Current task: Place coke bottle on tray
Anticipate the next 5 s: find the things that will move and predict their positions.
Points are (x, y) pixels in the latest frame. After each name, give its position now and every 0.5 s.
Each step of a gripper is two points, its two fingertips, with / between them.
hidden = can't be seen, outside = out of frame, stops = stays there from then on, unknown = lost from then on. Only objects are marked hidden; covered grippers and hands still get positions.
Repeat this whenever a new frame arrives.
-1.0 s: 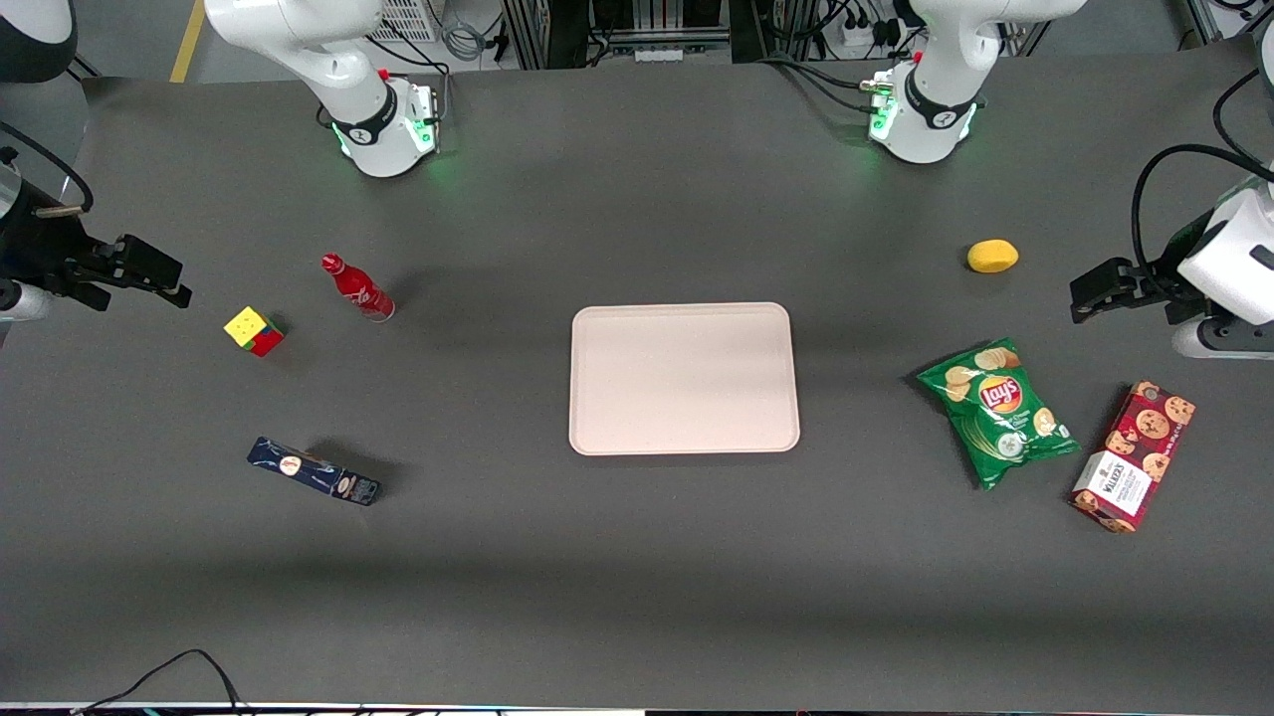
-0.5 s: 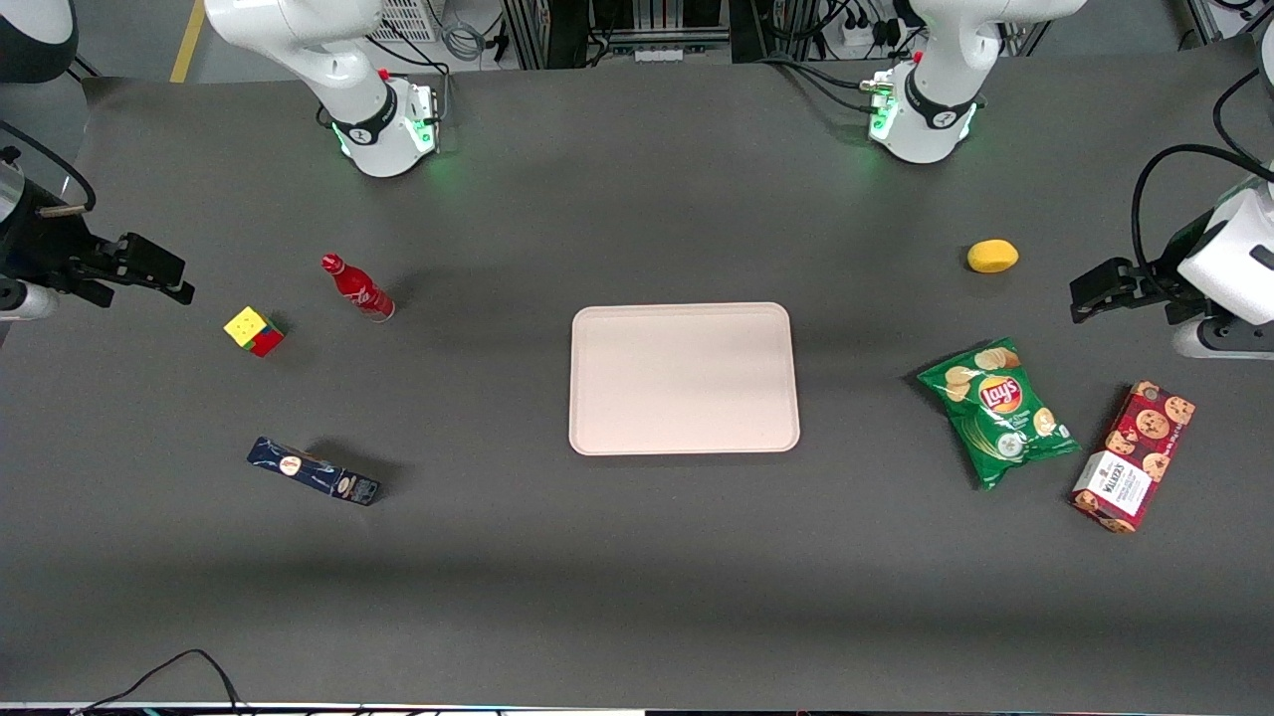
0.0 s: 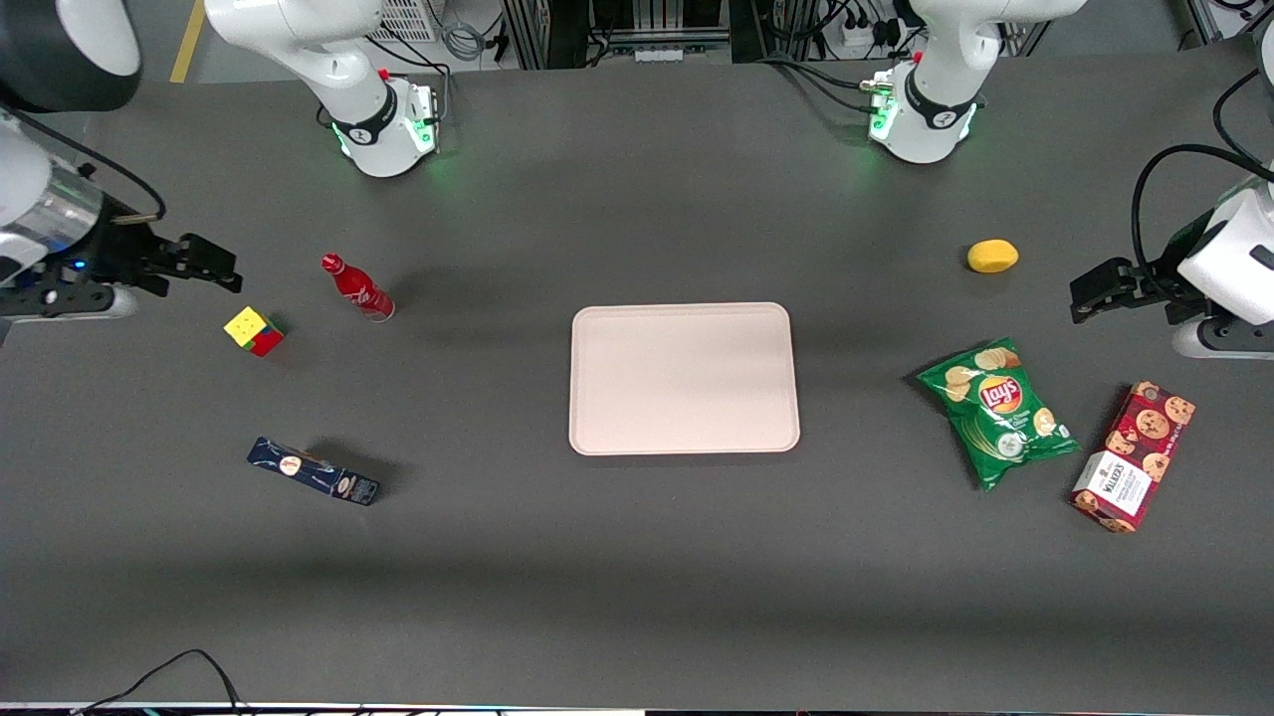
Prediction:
red coke bottle: (360, 288) (360, 288) (360, 288) (360, 288) (360, 288) (360, 288) (362, 290) (359, 290) (348, 283) (392, 286) (506, 309)
gripper: (170, 291)/(238, 287) (252, 269)/(311, 263) (287, 270)/(342, 264) (303, 268)/(357, 262) (310, 269)/(363, 263) (316, 271)/(360, 266) (332, 272)/(349, 270) (332, 272)/(349, 270) (307, 263)/(327, 260) (335, 247)/(360, 245) (487, 278)/(510, 278)

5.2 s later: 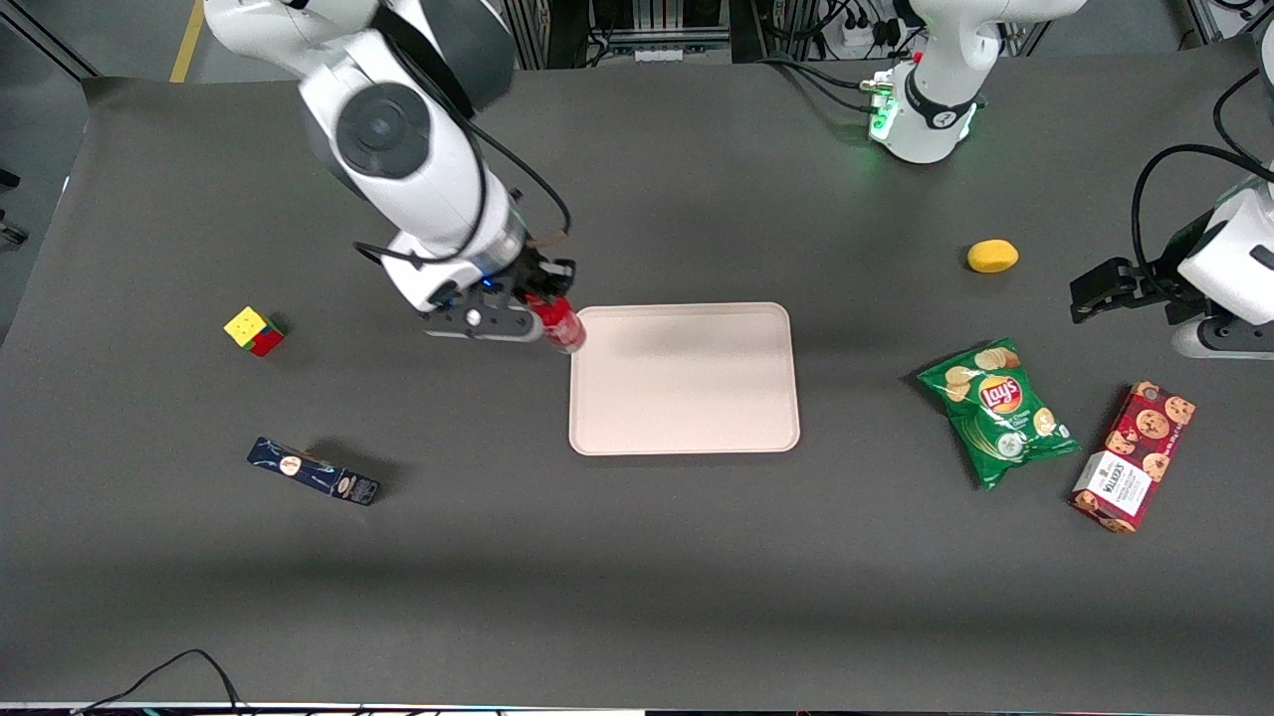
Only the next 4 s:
red coke bottle: (555, 320) (591, 368) (603, 378) stops
gripper: (530, 297)/(553, 299) (570, 348)/(590, 351) (588, 363)/(607, 366) (583, 364)/(611, 368) (568, 364)/(625, 373) (449, 374)/(516, 382) (275, 328)/(346, 335) (133, 278)/(205, 282) (126, 288)/(195, 291)

